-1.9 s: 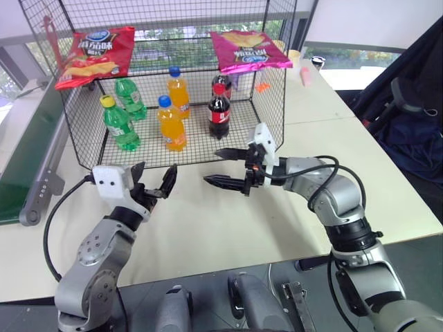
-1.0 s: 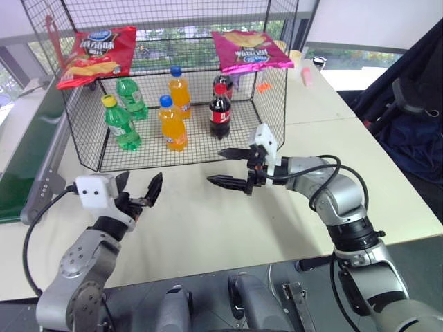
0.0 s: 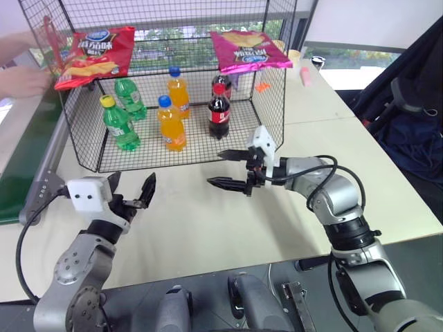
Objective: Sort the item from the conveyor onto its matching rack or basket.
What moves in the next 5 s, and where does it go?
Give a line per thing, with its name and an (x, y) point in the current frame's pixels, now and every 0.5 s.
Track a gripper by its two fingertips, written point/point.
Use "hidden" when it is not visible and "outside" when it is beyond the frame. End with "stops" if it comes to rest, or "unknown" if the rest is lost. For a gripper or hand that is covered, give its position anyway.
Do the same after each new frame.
green chip bag: hidden hidden hidden (35, 126) (23, 159) (12, 192) (9, 200) (3, 195) (47, 166) (98, 137) (125, 125)
left gripper: (120, 171)/(154, 172) outside outside outside outside outside outside outside outside (67, 113)/(70, 117) (100, 97)/(103, 100)
right gripper: (217, 154)/(206, 180) (205, 157)/(196, 183) (194, 160)/(185, 187) (183, 164)/(177, 193) (184, 164)/(180, 195) (185, 165)/(182, 197) (187, 164)/(184, 195) (183, 159)/(179, 190) (178, 144)/(173, 179) (173, 129)/(167, 169) (167, 136)/(154, 176)

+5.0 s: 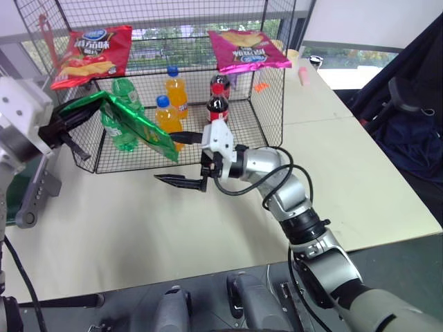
green chip bag: (125, 125) (124, 123) (122, 118) (116, 112) (126, 90) (159, 66) (197, 21) (203, 33) (187, 31) (179, 37) (176, 49)
left gripper: (100, 97)/(103, 100) (101, 96)/(104, 100) (100, 87)/(103, 92) (66, 81)/(89, 93) outside (55, 116)/(93, 117) (67, 116)/(102, 116) (74, 115)/(109, 115) (79, 117)/(114, 118) (79, 118)/(114, 118) (75, 119)/(111, 119)
right gripper: (167, 136)/(154, 176) (163, 133)/(148, 169) (152, 139)/(148, 148) (160, 133)/(157, 136) (186, 114)/(184, 118) (208, 75)/(206, 80) (232, 23)/(231, 32) (238, 27)/(240, 32) (213, 25)/(215, 28) (197, 31)/(195, 43) (187, 43)/(178, 68)

